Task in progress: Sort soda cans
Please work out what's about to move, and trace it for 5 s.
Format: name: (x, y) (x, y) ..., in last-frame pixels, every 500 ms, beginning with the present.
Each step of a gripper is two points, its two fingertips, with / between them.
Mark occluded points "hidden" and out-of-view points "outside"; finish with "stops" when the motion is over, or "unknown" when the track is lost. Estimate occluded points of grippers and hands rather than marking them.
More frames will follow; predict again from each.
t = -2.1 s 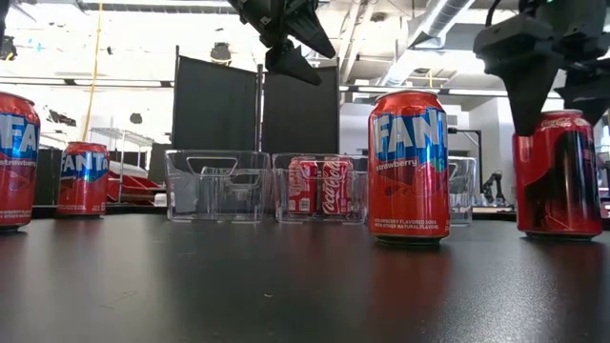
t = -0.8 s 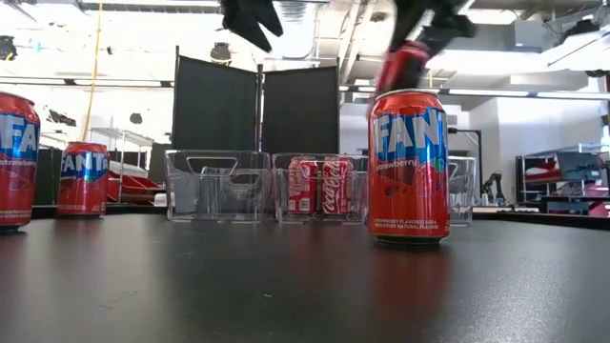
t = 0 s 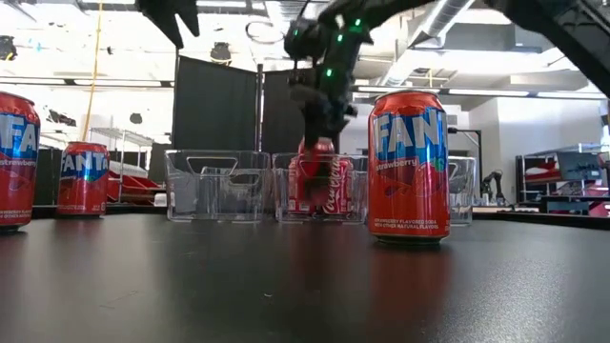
red Coca-Cola can: (314, 173) (307, 184) stops
robot's left gripper: (184, 49)/(198, 38) (143, 61)/(160, 58) (137, 61)/(154, 55) (137, 54)/(155, 47) (151, 59)/(165, 55) (91, 45)/(93, 9) outside outside outside outside (76, 82)/(69, 30)
robot's right gripper: (309, 148)/(321, 148) (297, 163)/(310, 164) (292, 161)/(312, 162) (284, 140)/(307, 145) (292, 77)/(315, 91) (313, 64)/(334, 79) (317, 68)/(338, 83) (317, 80)/(337, 94) (318, 80)/(338, 94) (343, 63)/(361, 79) (393, 16)/(408, 39)

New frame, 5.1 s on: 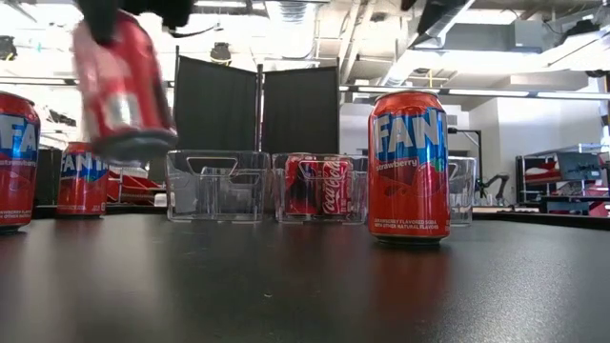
red Coca-Cola can: (124, 88) (255, 140) (267, 163) (273, 173) (273, 173) (273, 173) (272, 173) (271, 173) (270, 173) (282, 87) (330, 95)
robot's left gripper: (113, 92)/(106, 49) (249, 138)/(244, 124) (256, 151)/(254, 137) (253, 122)/(253, 101) (229, 102)/(226, 84) (219, 121)/(216, 110) (217, 89)/(221, 74) (201, 54)/(218, 28) (189, 54)/(204, 29) (180, 54)/(190, 36) (174, 51)/(182, 33)
robot's right gripper: (404, 12)/(419, 35) (462, 24)/(472, 46) (463, 66)/(473, 97) (377, 41)/(383, 79) (299, 86)/(306, 113) (274, 120)/(286, 143) (268, 120)/(279, 145) (271, 121)/(276, 142) (257, 128)/(265, 147) (271, 36)/(278, 57) (329, 72)/(340, 80)

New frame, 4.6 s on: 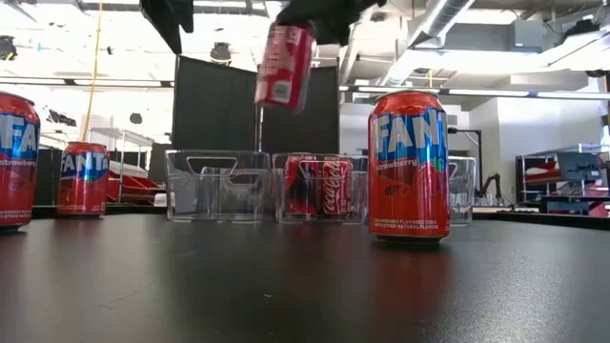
red Coca-Cola can: (285, 65) (341, 103) (337, 161) (332, 183) stops
robot's left gripper: (180, 54)/(190, 35) (171, 49)/(181, 32) (159, 37)/(179, 27) (154, 37)/(178, 25) (153, 39)/(179, 30) (134, 55)/(163, 50) (77, 119)/(118, 129) (82, 140)/(125, 147) (78, 141)/(121, 148) (59, 161)/(105, 168) (74, 163)/(118, 167)
robot's right gripper: (282, 24)/(289, 43) (330, 79)/(340, 87) (321, 128)/(332, 135) (317, 162)/(330, 166) (316, 156)/(331, 165) (319, 109)/(336, 124) (340, 35)/(353, 60) (342, 39)/(355, 65) (343, 40)/(356, 67) (343, 39)/(356, 67) (345, 44)/(358, 71)

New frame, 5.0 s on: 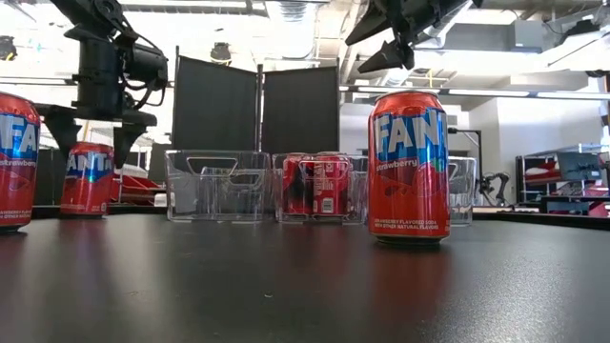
strawberry Fanta can: (88, 180) (91, 180) (158, 109) (220, 120) (236, 162) (237, 174) (232, 184) stops
robot's left gripper: (74, 163)/(118, 167) (83, 162)/(114, 166) (145, 100)/(172, 95) (209, 110)/(230, 107) (230, 150)/(249, 150) (232, 159)/(251, 160) (223, 172)/(245, 175) (220, 158)/(243, 160) (190, 89)/(201, 79) (101, 63)/(113, 36) (39, 81)/(41, 58)
robot's right gripper: (345, 44)/(358, 71) (348, 49)/(362, 75) (354, 38)/(368, 68) (381, 41)/(398, 70) (413, 33)/(435, 59) (425, 30)/(450, 56) (426, 23)/(452, 51) (427, 21)/(452, 50) (407, 11)/(425, 42) (382, 21)/(399, 50) (352, 35)/(367, 66)

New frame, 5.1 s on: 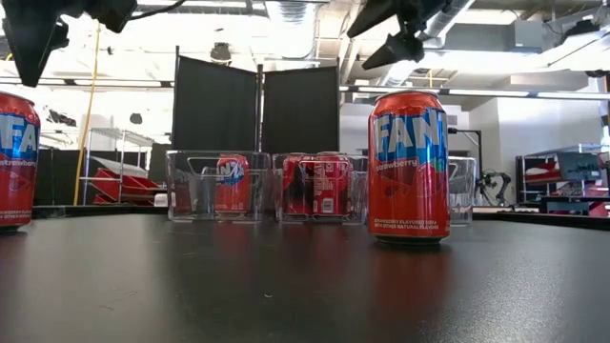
strawberry Fanta can: (10, 162) (10, 162) (11, 162) (51, 150) (148, 120) (228, 103) (246, 140) (257, 168) (258, 179) (256, 185) (256, 185)
robot's left gripper: (30, 86)/(30, 69) (13, 99)/(2, 85) outside (21, 122)/(8, 113) (150, 48)/(148, 26) (233, 97)/(231, 93) (250, 136)/(248, 136) (254, 155)/(253, 157) (255, 165)/(257, 169) (251, 158)/(255, 162) (288, 91)/(293, 78)
robot's right gripper: (348, 37)/(363, 68) (348, 36)/(362, 68) (348, 35)/(362, 68) (347, 34)/(363, 67) (356, 41)/(373, 77) (366, 50)/(387, 85) (384, 56)/(409, 90) (383, 59)/(409, 92) (386, 61)/(411, 93) (386, 61)/(412, 93) (423, 31)/(427, 77)

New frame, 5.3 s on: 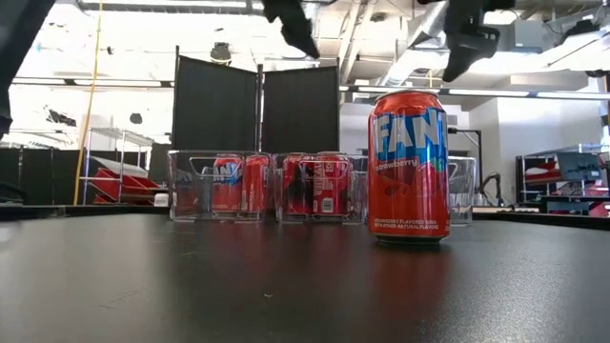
strawberry Fanta can: (409, 168) (409, 168) (409, 168) (409, 168) (405, 167) (378, 151) (321, 99) (267, 103) (242, 149) (221, 178) (221, 183)
robot's left gripper: (318, 57)/(308, 36) (366, 56)/(349, 25) (401, 66)/(380, 34) (425, 116)/(406, 92) (419, 131)/(407, 115) (391, 109)/(384, 93) (335, 61)/(331, 47) (274, 80)/(275, 71) (253, 122)/(257, 117) (226, 151)/(234, 151) (224, 152)/(233, 153)
robot's right gripper: (448, 35)/(448, 81) (531, 52)/(512, 92) (524, 41)/(524, 79) (504, 32)/(517, 73) (506, 33)/(519, 73) (497, 37)/(512, 74) (480, 45)/(497, 75) (464, 50)/(483, 78) (461, 52)/(481, 79) (453, 59)/(474, 84) (449, 55)/(472, 83)

